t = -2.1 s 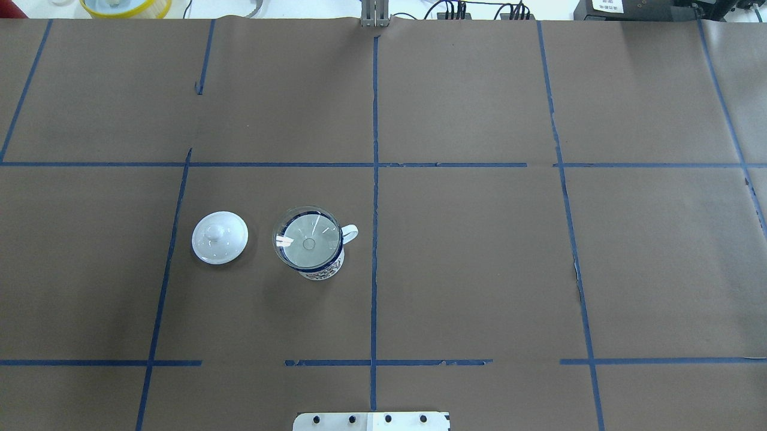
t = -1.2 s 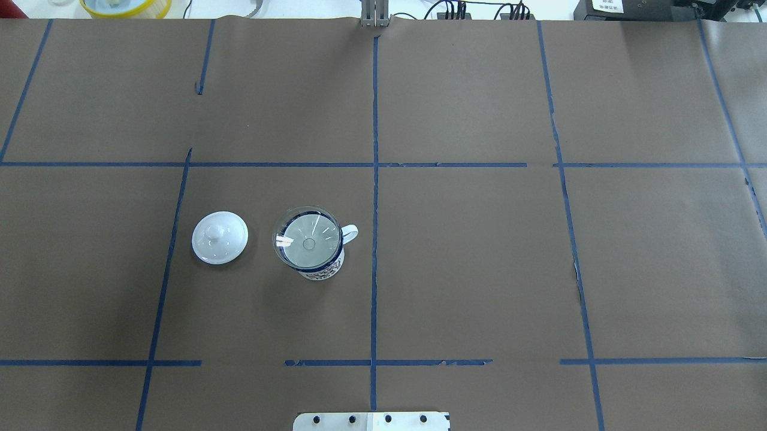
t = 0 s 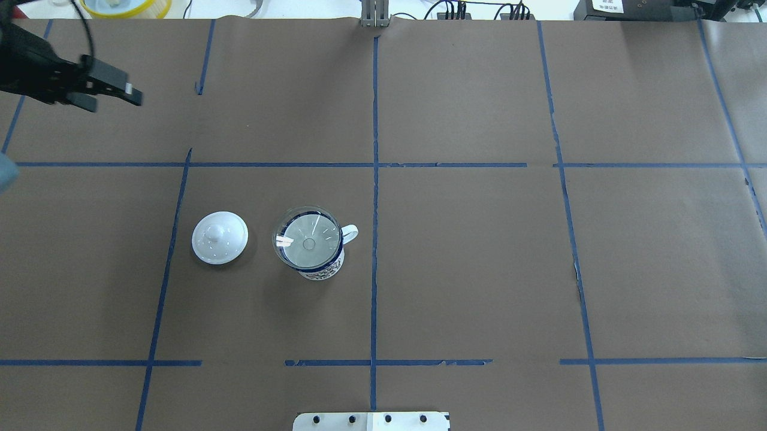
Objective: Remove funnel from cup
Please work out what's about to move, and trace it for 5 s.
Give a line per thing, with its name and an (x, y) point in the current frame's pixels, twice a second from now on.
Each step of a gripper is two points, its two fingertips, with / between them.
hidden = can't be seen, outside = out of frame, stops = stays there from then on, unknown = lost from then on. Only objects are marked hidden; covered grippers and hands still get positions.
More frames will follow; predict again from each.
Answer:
clear glass funnel: (307, 238) (307, 238) (307, 238) (307, 238) (307, 238) (308, 237) (304, 229) (289, 175) (273, 121) (258, 67) (252, 86)
robot's left gripper: (83, 97)/(125, 94) (243, 153)/(293, 138) (305, 205)/(354, 190) (316, 228)/(358, 216) (324, 228)/(349, 222) (337, 225)/(338, 225) (326, 208)/(328, 208) (313, 115)/(314, 114) (298, 44)/(299, 42) (262, 38)/(262, 37) (251, 67)/(251, 66)

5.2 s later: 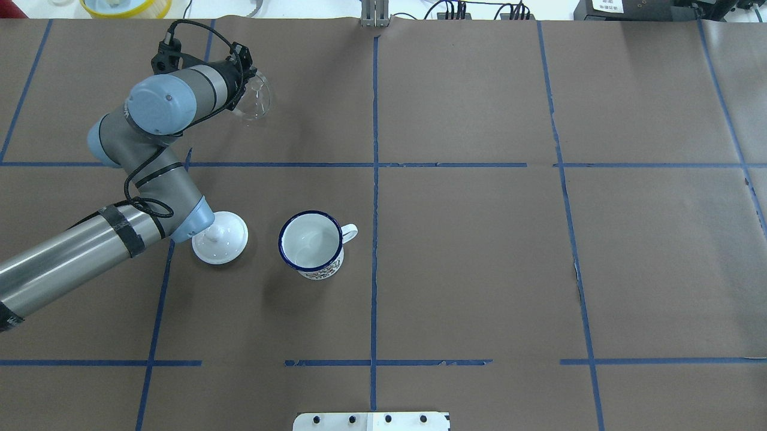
clear glass funnel: (249, 96) (253, 95) (259, 96) (265, 96) stops
robot's left gripper: (252, 71)/(252, 69) (250, 62)/(256, 46) (232, 69)/(254, 31) (191, 115)/(231, 95) (176, 175)/(223, 168) (198, 228)/(243, 225) (197, 239)/(242, 237) (195, 240)/(239, 238) (197, 235)/(235, 233) (191, 225)/(229, 223) (193, 228)/(231, 225)

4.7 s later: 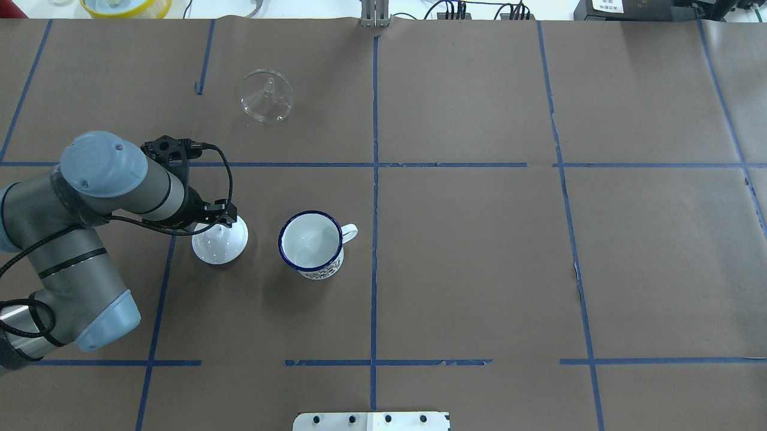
white lid with knob: (219, 237) (219, 237) (220, 237) (223, 231) (230, 214) (265, 203) (303, 233) (305, 237) stops
robot's left gripper: (191, 226)/(229, 223) (194, 228)/(232, 226) (206, 228)/(224, 227) (207, 226)/(225, 224) (215, 201)/(235, 199) (268, 197)/(288, 192) (289, 220)/(308, 215) (292, 226)/(311, 220) (296, 231)/(314, 226) stops

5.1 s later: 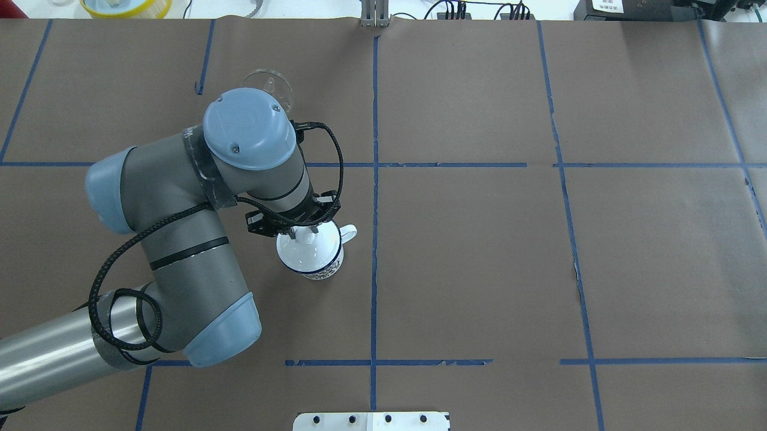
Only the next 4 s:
robot's left gripper: (295, 233)/(314, 228) (295, 232)/(314, 227) (296, 231)/(315, 227) (276, 226)/(326, 214) (199, 173)/(254, 171) (7, 130)/(63, 127) outside outside outside

